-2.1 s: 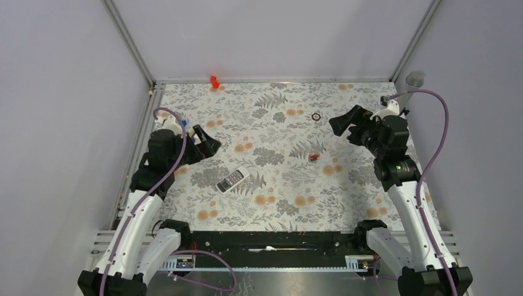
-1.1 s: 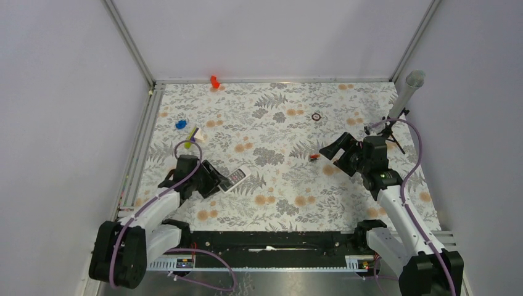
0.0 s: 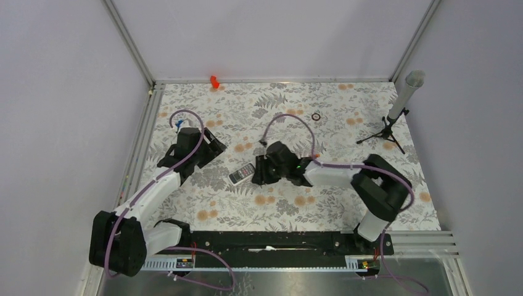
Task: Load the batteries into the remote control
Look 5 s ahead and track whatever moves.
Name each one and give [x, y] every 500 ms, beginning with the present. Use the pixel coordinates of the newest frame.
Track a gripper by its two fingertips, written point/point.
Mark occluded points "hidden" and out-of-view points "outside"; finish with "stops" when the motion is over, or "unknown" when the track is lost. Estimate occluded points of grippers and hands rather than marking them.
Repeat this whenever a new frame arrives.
white remote control: [244, 173] [242, 168] hidden hidden [249, 154] [249, 156] [243, 160] [240, 163] [235, 163] [230, 168] [228, 169]
robot's left gripper: [212, 156]/[224, 146] [200, 162]/[214, 150] [187, 163]/[201, 149] [187, 164]/[202, 150] [191, 165]/[206, 152] [213, 160]/[226, 149] [229, 161]/[236, 154] [234, 158]/[236, 156] [231, 157]/[233, 155] [229, 164]/[231, 161] [229, 164]/[231, 162]
robot's right gripper: [253, 180]/[259, 179] [228, 171]/[234, 169] [229, 162]/[244, 154] [248, 160]/[263, 147] [252, 159]/[260, 147] [251, 164]/[260, 156] [240, 166]/[248, 163] [236, 170]/[246, 165] [231, 179]/[244, 164] [233, 182]/[244, 167] [237, 176]/[240, 171]

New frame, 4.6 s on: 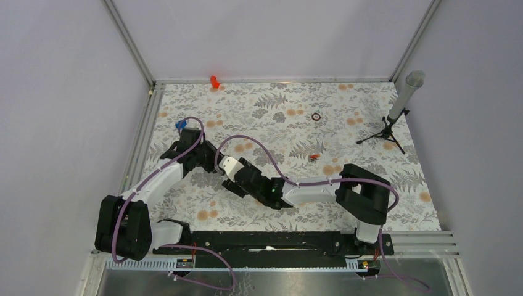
white remote control: [228, 169] [228, 169] [232, 166] [246, 153] [243, 149] [239, 147] [242, 140] [241, 133] [241, 132] [240, 130] [237, 128]
white battery cover: hidden hidden hidden hidden [250, 163] [247, 162] [250, 154] [250, 148] [250, 146] [249, 144] [247, 142]
robot's left gripper: [229, 164]/[231, 162] [229, 165]/[231, 162] [220, 164]/[232, 147] [219, 154]/[230, 141] [236, 152]/[240, 145] [241, 143]/[241, 142] [245, 134]/[245, 133] [244, 129]/[244, 128] [243, 129]/[243, 128] [242, 126]/[243, 124] [239, 123]/[240, 122]
robot's right gripper: [235, 182]/[244, 169] [237, 176]/[240, 171] [238, 175]/[241, 172] [247, 158]/[250, 157] [245, 156]/[247, 156] [243, 153]/[244, 154] [240, 146]/[245, 150] [244, 143]/[247, 148] [247, 143]/[247, 144] [246, 143]/[247, 144] [244, 138]/[248, 143]

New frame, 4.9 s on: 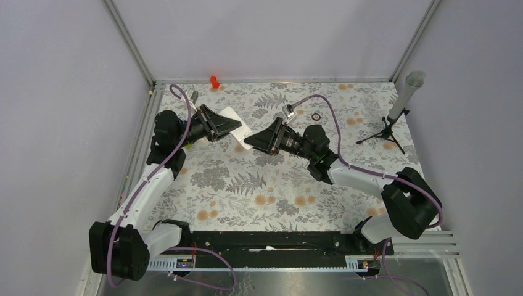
white remote control: [238, 128] [235, 128] [234, 131] [234, 132] [232, 132] [226, 135] [222, 137] stops
white battery cover: [248, 142] [245, 142] [244, 145] [244, 145] [245, 144] [251, 143] [263, 150] [284, 179] [289, 179] stops
robot's left gripper: [240, 124]/[240, 122] [235, 124]/[236, 123] [234, 127]/[236, 126] [234, 127]/[235, 126] [233, 127]/[235, 127] [229, 130]/[231, 129] [222, 134]/[224, 133] stops
robot's right gripper: [245, 139]/[247, 142] [245, 137]/[248, 142] [247, 141]/[249, 145] [247, 142]/[248, 145] [248, 142]/[248, 143] [247, 139]/[248, 140] [267, 151]/[268, 152] [283, 176]/[284, 176] [295, 177]/[304, 181] [314, 157]/[323, 162] [314, 157]/[322, 161]

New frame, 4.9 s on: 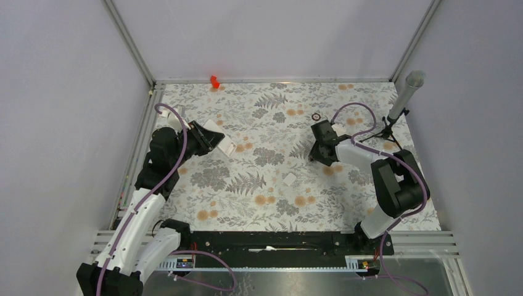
white remote control: [220, 137] [220, 137] [220, 137] [220, 137] [221, 137] [222, 137] [230, 136] [250, 144] [255, 143] stops
small dark battery: [313, 159] [313, 162] [314, 164] [314, 164] [314, 164] [314, 164] [296, 154] [281, 155] [270, 158] [265, 157] [266, 156]
robot's left gripper: [220, 135]/[223, 134] [220, 135]/[223, 134] [220, 135]/[223, 134] [220, 135]/[223, 134] [222, 135]/[224, 134] [223, 134]/[225, 134] [232, 133]/[234, 133] [251, 140]/[253, 139] [257, 139]/[258, 138] stops
robot's right gripper: [314, 157]/[322, 161] [315, 158]/[322, 161] [314, 157]/[325, 161] [312, 158]/[321, 160] [312, 163]/[318, 164] [314, 164]/[314, 164] [297, 153]/[297, 153] [280, 152]/[280, 153] [270, 156]/[270, 157] [265, 154]/[265, 155] [267, 153]/[267, 154]

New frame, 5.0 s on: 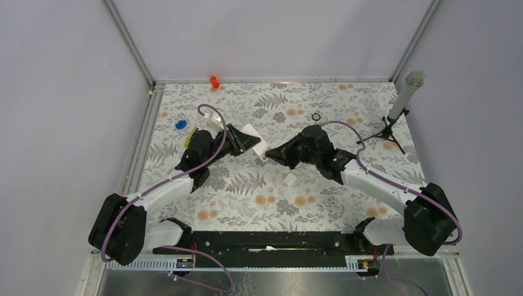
white remote control: [256, 142] [256, 143] [256, 143] [255, 144] [254, 146] [254, 146] [257, 147] [261, 150] [261, 155] stops
robot's left gripper: [258, 139]/[260, 138] [258, 139]/[260, 139] [258, 139]/[259, 138] [257, 139]/[259, 139] [256, 143]/[258, 142] [257, 142]/[259, 141] [258, 145]/[260, 143] [264, 147]/[266, 146] [265, 151]/[267, 151] stops
robot's right gripper: [267, 153]/[267, 154] [266, 154]/[267, 155] [266, 155]/[267, 157] [265, 155]/[267, 159] [265, 156]/[267, 160] [267, 156]/[269, 162] [270, 150]/[280, 164] [265, 159]/[280, 158] [260, 168]/[273, 164] stops

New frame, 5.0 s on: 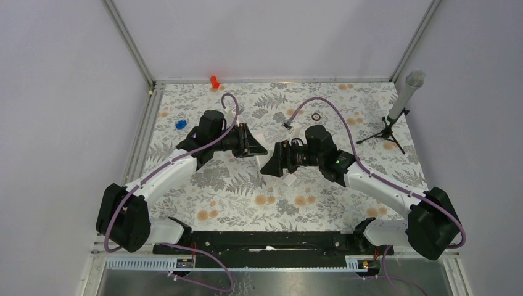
white remote control: [261, 156] [261, 157] [261, 157] [261, 156] [261, 156] [253, 152] [248, 148] stops
small dark battery: hidden hidden hidden hidden [265, 173] [259, 167] [256, 162] [256, 158] stops
robot's left gripper: [265, 152]/[267, 151] [265, 153]/[267, 152] [265, 153]/[267, 152] [264, 153]/[266, 152] [264, 154]/[266, 152] [255, 147]/[257, 146] [248, 142]/[250, 142] stops
robot's right gripper: [261, 171]/[271, 166] [262, 171]/[271, 167] [263, 170]/[270, 167] [263, 170]/[270, 167] [263, 170]/[269, 167] [266, 159]/[279, 155] [300, 149]/[316, 150] [309, 156]/[323, 157] [310, 152]/[323, 154] [306, 150]/[321, 149] [307, 155]/[317, 144]

